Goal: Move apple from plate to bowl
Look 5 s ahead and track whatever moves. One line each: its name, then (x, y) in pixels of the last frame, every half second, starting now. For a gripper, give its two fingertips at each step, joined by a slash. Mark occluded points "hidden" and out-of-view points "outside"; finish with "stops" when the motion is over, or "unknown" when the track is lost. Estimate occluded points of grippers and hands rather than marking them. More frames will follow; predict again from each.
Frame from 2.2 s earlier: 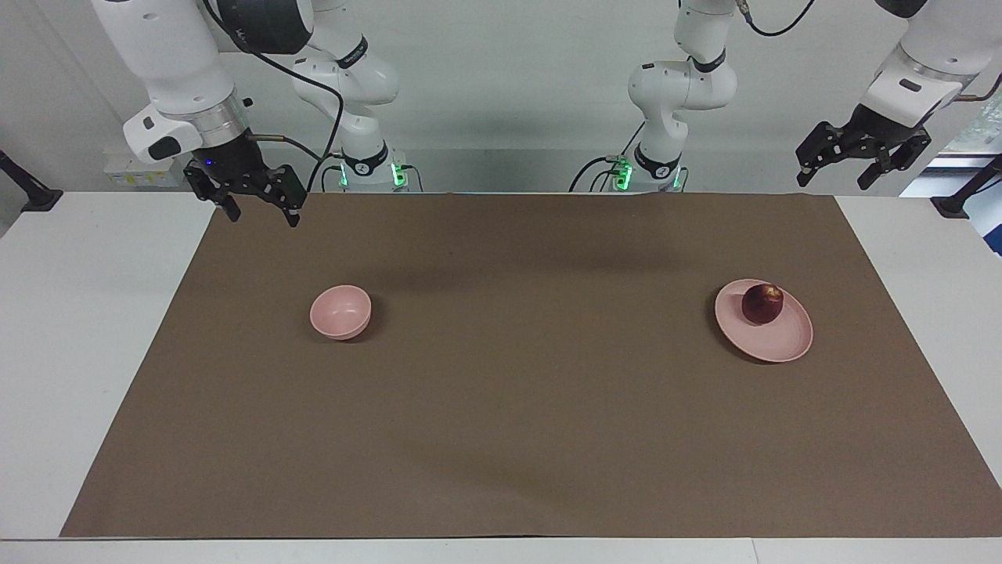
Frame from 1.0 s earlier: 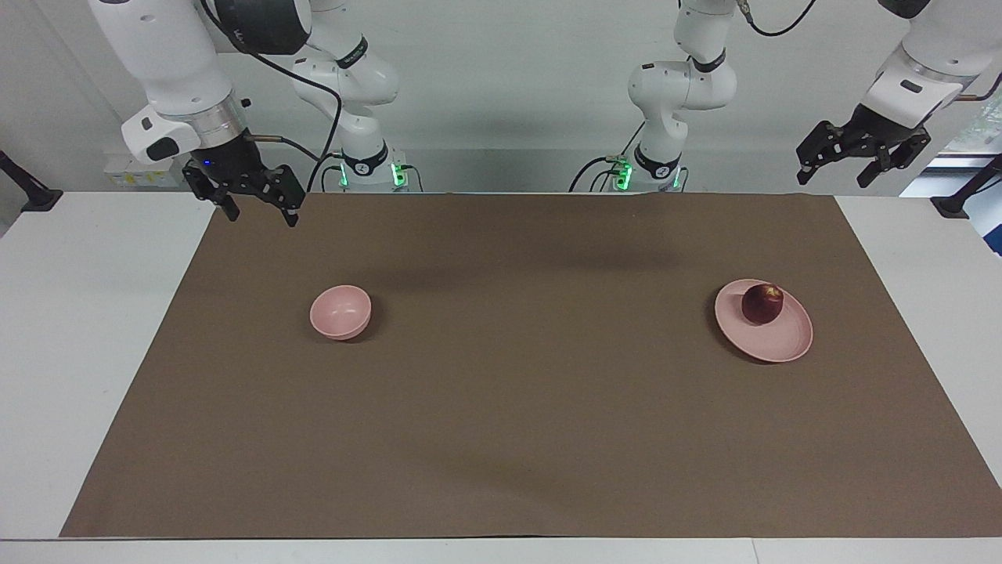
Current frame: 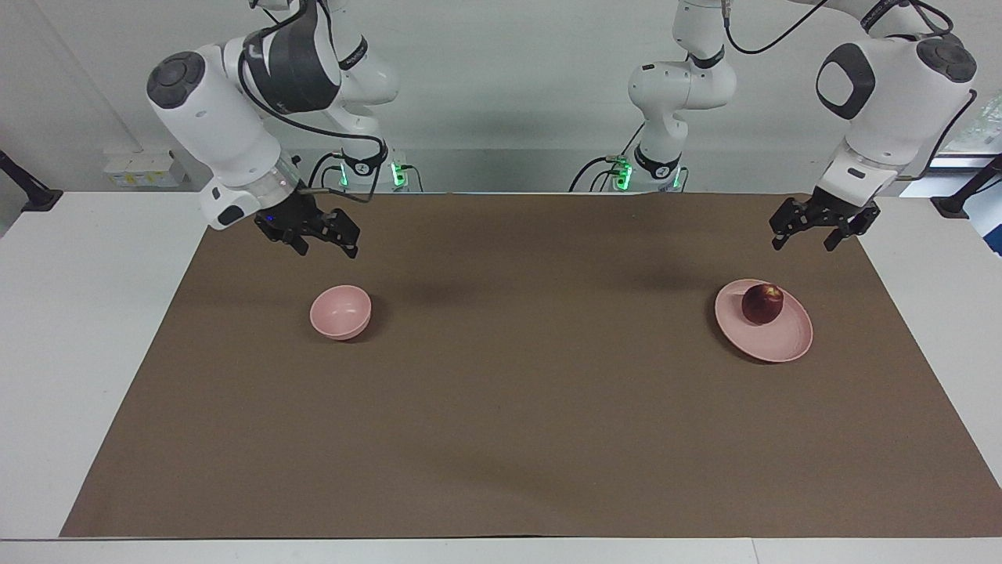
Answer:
dark red apple: (762, 302) (762, 302) (762, 302) (764, 303) (759, 302) (693, 292) (629, 283) (600, 280) (592, 277) (582, 276) (566, 275)
robot's left gripper: (779, 246)/(828, 247) (782, 270)/(826, 270) (758, 301)/(800, 301) (755, 308)/(788, 307) (765, 306)/(792, 305) (698, 295)/(717, 298) (634, 284)/(652, 290) (592, 279)/(610, 284) (588, 279)/(607, 284) (585, 271)/(615, 281) (611, 269)/(648, 277)
robot's right gripper: (306, 251)/(352, 254) (360, 271)/(401, 280) (415, 283)/(450, 299) (465, 293)/(493, 314) (505, 284)/(531, 307) (545, 274)/(565, 301) (567, 275)/(581, 307) (579, 274)/(593, 307) (583, 278)/(595, 303) (582, 281)/(594, 304) (552, 284)/(568, 303)

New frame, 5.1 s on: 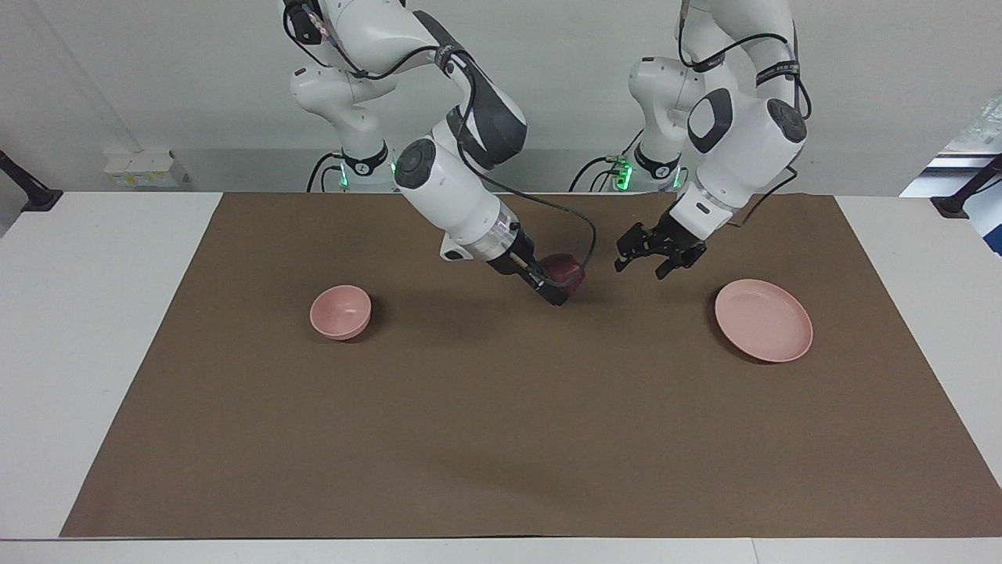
dark red apple: (562, 274) (538, 276) (480, 288) (415, 302) (382, 301) (333, 283) (328, 288) (336, 305) (344, 311) stops
robot's left gripper: (625, 271)/(664, 277) (694, 279)/(740, 287) (778, 250)/(835, 258) (824, 199)/(885, 205) (821, 197)/(880, 203) (819, 196)/(878, 202) (818, 196)/(877, 202) stops
robot's right gripper: (541, 282)/(559, 300) (510, 287)/(536, 299) (457, 300)/(489, 304) (393, 315)/(427, 315) (332, 306)/(367, 304) (320, 290)/(354, 288) (319, 305)/(350, 304) (326, 318)/(356, 317) (314, 316)/(359, 315) (281, 284)/(331, 284) (249, 237)/(304, 238)

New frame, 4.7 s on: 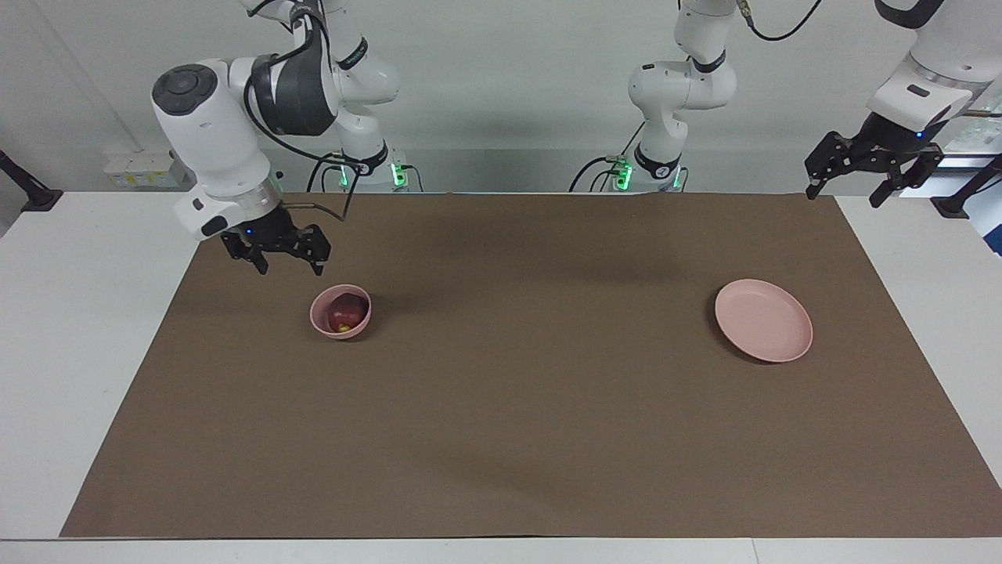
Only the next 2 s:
robot's right gripper: (266, 270)/(318, 271) (245, 222)/(301, 223) (241, 212)/(298, 213) stops

